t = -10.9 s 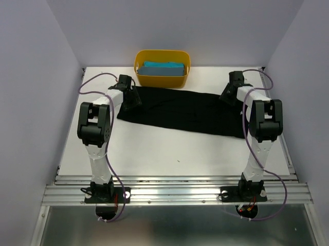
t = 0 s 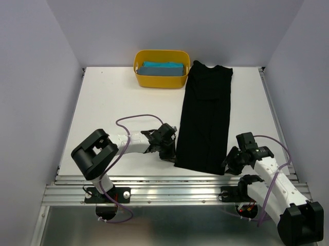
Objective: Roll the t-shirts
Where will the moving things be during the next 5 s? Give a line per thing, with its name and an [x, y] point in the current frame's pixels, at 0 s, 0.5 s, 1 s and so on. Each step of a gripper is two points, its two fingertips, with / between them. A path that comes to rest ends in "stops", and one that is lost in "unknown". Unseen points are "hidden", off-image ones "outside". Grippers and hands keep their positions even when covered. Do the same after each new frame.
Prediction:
black t-shirt: [205, 119] [205, 118] [206, 114] [206, 109] [206, 107] [206, 106] [205, 106] [204, 107] [201, 113] [200, 115] [200, 118]
robot's left gripper: [177, 162]/[177, 162] [176, 161]/[176, 161] [181, 150]/[181, 150] [180, 135]/[180, 135] [181, 127]/[181, 127] [181, 124]/[181, 124] [180, 121]/[180, 121] [175, 127]/[175, 127] [168, 147]/[168, 147] [167, 149]/[167, 149] [160, 148]/[171, 150]
robot's right gripper: [219, 167]/[224, 171] [221, 170]/[221, 170] [224, 157]/[224, 157] [225, 147]/[225, 147] [224, 139]/[224, 139] [225, 135]/[225, 135] [224, 132]/[224, 132] [218, 138]/[218, 138] [214, 159]/[214, 159] [214, 161]/[216, 162] [214, 154]/[218, 157]

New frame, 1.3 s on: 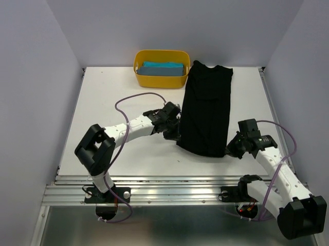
black t-shirt: [206, 110] [206, 107] [206, 107] [205, 106] [204, 107] [202, 111] [201, 114] [200, 117] stops
robot's left gripper: [180, 140]/[180, 140] [180, 130]/[180, 130] [182, 125]/[182, 125] [180, 121]/[180, 121] [177, 125]/[177, 125] [170, 142]/[170, 142] [168, 148]/[168, 148] [162, 150]/[172, 151] [167, 142]/[171, 143] [163, 147]/[174, 148] [168, 155]/[174, 156]
robot's right gripper: [224, 152]/[224, 152] [225, 141]/[225, 141] [225, 137]/[225, 137] [225, 134]/[225, 134] [221, 132]/[221, 132] [214, 152]/[214, 152] [215, 161]/[215, 161] [212, 159]/[220, 165] [211, 145]/[212, 146] [212, 139]/[213, 140] [213, 139]/[214, 139]

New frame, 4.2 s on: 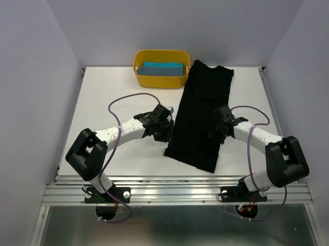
robot's left gripper: [167, 141]/[173, 142] [164, 153]/[174, 154] [173, 156]/[173, 156] [171, 165]/[173, 165] [166, 163]/[170, 163] [169, 159]/[173, 159] [169, 161]/[173, 161] [170, 163]/[173, 162] stops
robot's right gripper: [209, 140]/[210, 140] [213, 139]/[214, 139] [213, 138]/[214, 139] [214, 139]/[217, 141] [217, 151]/[226, 156] [217, 168]/[225, 173] [217, 171]/[222, 174] [218, 170]/[220, 172] [217, 168]/[223, 172] [219, 170]/[219, 170] [219, 166]/[219, 166]

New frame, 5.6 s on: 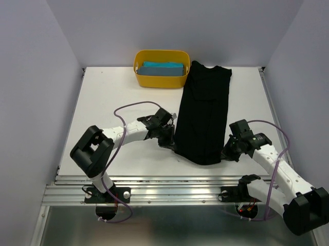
robot's left gripper: [176, 149]/[176, 149] [176, 145]/[176, 145] [171, 152]/[171, 152] [173, 147]/[173, 147] [176, 142]/[176, 142] [176, 140]/[176, 140] [175, 139]/[175, 139] [170, 133]/[176, 133] [173, 128]/[173, 128] [177, 136]/[177, 136] [175, 134]/[175, 134]
robot's right gripper: [220, 157]/[220, 157] [220, 158]/[220, 158] [220, 168]/[220, 168] [221, 167]/[221, 167] [222, 157]/[222, 157] [222, 153]/[222, 153] [223, 150]/[223, 150] [220, 139]/[225, 143] [220, 142]/[220, 142] stops

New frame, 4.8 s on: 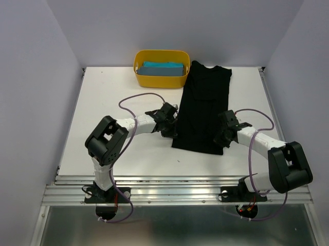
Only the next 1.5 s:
robot's left gripper: [177, 137]/[177, 137] [168, 135]/[176, 135] [169, 145]/[175, 145] [171, 145]/[175, 145]
robot's right gripper: [215, 144]/[215, 144] [219, 141]/[227, 146] [216, 153]/[224, 161] [217, 152]/[223, 158]

